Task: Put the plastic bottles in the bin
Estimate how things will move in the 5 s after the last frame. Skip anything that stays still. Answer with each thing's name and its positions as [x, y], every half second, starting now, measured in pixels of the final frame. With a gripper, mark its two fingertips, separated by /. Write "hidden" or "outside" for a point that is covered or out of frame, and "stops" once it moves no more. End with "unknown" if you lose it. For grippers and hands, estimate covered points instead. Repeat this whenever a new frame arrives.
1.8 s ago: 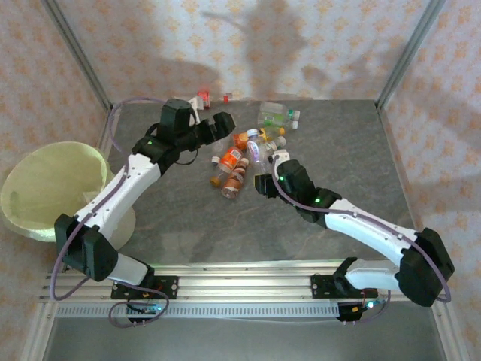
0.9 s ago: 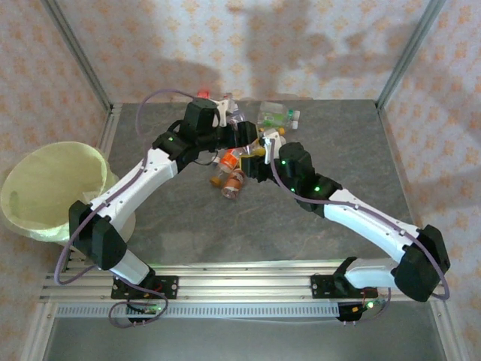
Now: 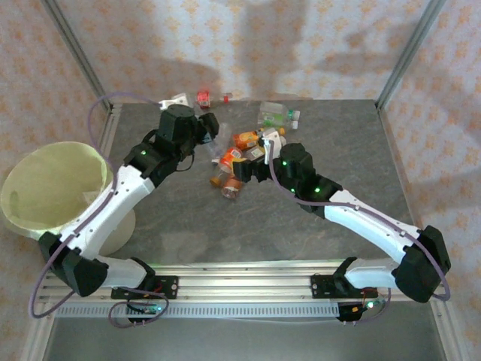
clear bottle with blue label: [192, 124] [116, 131] hidden hidden hidden hidden hidden [63, 199] stops
robot's left gripper: [195, 124]/[211, 118] [103, 127]/[121, 115] [40, 164]/[55, 145] [30, 178]/[43, 159] [56, 175]/[71, 152] [60, 170]/[77, 142] [92, 140]/[115, 115] [166, 122]/[195, 110] [204, 126]/[230, 123] [213, 132]/[234, 130] [207, 136]/[226, 134]
robot's right gripper: [235, 159]/[258, 147] [243, 150]/[270, 141] [242, 148]/[270, 140] [242, 147]/[270, 140] [242, 148]/[269, 142] [245, 146]/[272, 141] [264, 137]/[291, 141] [287, 131]/[313, 142] [296, 134]/[321, 147] [298, 137]/[324, 150] [301, 139]/[326, 152]

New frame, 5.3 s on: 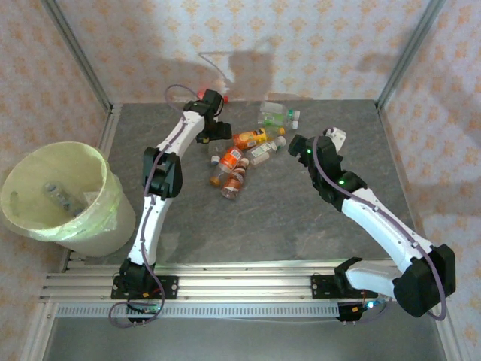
clear unlabelled bottle with white cap: [218, 143] [213, 136] [207, 127] [177, 111] hidden hidden hidden hidden hidden [51, 216] [51, 216]
robot's left gripper: [207, 139]/[225, 137] [209, 142]/[222, 141] [199, 128]/[213, 126] [170, 96]/[186, 93] [103, 102]/[123, 96] [30, 166]/[48, 154] [7, 200]/[22, 183] [6, 205]/[30, 175] [34, 178]/[56, 147] [101, 132]/[121, 112] [184, 126]/[212, 121]
robot's right gripper: [301, 139]/[326, 152] [301, 140]/[326, 152] [300, 141]/[325, 154] [295, 141]/[320, 151] [292, 139]/[317, 149] [283, 140]/[308, 149] [281, 140]/[306, 148] [280, 140]/[305, 148] [280, 140]/[305, 148] [280, 140]/[305, 149] [282, 144]/[306, 155]

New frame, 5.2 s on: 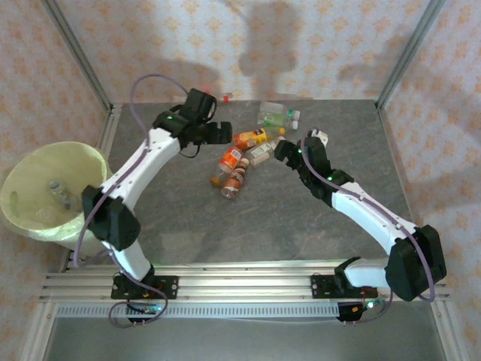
orange-label bottle with orange cap: [226, 165] [226, 165] [225, 165] [220, 165] [215, 165] [213, 159] [208, 145] [202, 132] [148, 125] [90, 135] [46, 160]
robot's left gripper: [196, 134]/[224, 133] [216, 156]/[238, 159] [218, 160]/[237, 163] [206, 161]/[225, 162] [209, 162]/[226, 161] [209, 162]/[222, 162] [205, 143]/[219, 141] [186, 123]/[201, 118] [132, 110]/[149, 101] [58, 129]/[75, 115] [15, 163]/[27, 143]

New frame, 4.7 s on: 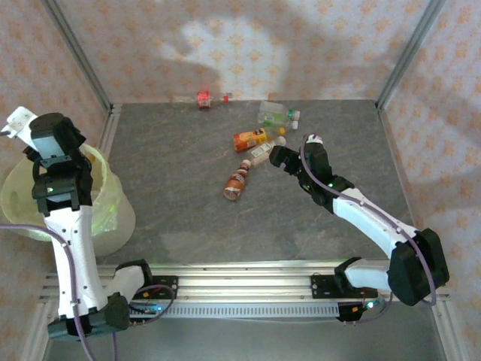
orange-label bottle with orange cap: [66, 144] [52, 171] [79, 192] [81, 200] stops
square clear bottle with white label: [265, 151] [265, 151] [265, 151] [265, 151] [265, 151] [265, 151] [270, 151] [276, 151] [277, 148] [269, 141] [249, 139]
robot's left gripper: [36, 140]/[52, 123] [26, 170]/[36, 148] [50, 166]/[57, 141] [66, 156]/[75, 127] [110, 131]/[125, 108] [179, 138]/[201, 124] [183, 145]/[205, 130] [181, 147]/[204, 132] [190, 148]/[212, 133] [218, 146]/[238, 134] [233, 137]/[251, 127]
robot's right gripper: [276, 150]/[299, 159] [276, 150]/[299, 159] [275, 150]/[298, 159] [272, 151]/[295, 160] [265, 148]/[287, 159] [253, 142]/[274, 154] [249, 145]/[269, 159] [258, 149]/[272, 160] [271, 158]/[285, 167] [259, 145]/[273, 148] [238, 156]/[249, 151]

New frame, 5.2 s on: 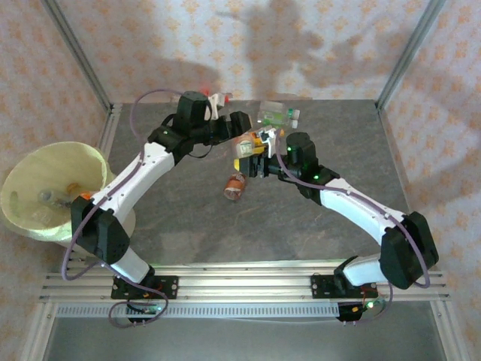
square clear bottle with white label: [245, 141] [244, 145] [234, 146] [191, 146] [125, 149] [69, 154] [38, 172] [49, 188] stops
robot's left gripper: [233, 131]/[250, 123] [240, 132]/[249, 129] [231, 130]/[240, 127] [179, 127]/[191, 123] [106, 132]/[120, 125] [31, 143]/[42, 131] outside/[1, 158] [14, 185]/[12, 158] [31, 171]/[34, 140] [66, 148]/[80, 120] [158, 126]/[188, 114]
robot's right gripper: [236, 160]/[247, 154] [236, 163]/[246, 156] [234, 160]/[251, 149] [249, 144]/[274, 139] [255, 138]/[281, 138] [258, 137]/[284, 137] [259, 135]/[285, 134] [257, 135]/[284, 134] [256, 136]/[282, 135] [257, 137]/[283, 137] [265, 137]/[291, 140]

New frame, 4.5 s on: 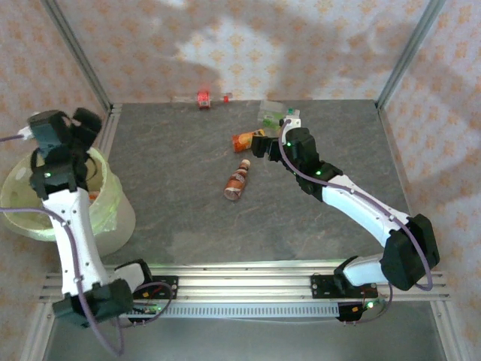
brown coffee bottle: [237, 180] [237, 180] [237, 180] [238, 180] [239, 180] [240, 180] [240, 177] [229, 156] [185, 119] [81, 123] [36, 153]
robot's left gripper: [70, 146]/[85, 118] [163, 126]/[193, 115] [222, 154]/[250, 154] [230, 174]/[253, 180] [228, 179]/[249, 187] [232, 183]/[248, 189] [234, 183]/[247, 188] [228, 163]/[242, 165] [180, 127]/[197, 126] [70, 136]/[88, 125] [44, 170]/[54, 154]
robot's right gripper: [257, 137]/[283, 137] [266, 137]/[292, 140] [288, 133]/[314, 142] [293, 134]/[318, 145] [294, 135]/[319, 146] [295, 135]/[320, 146] [292, 135]/[318, 146] stops

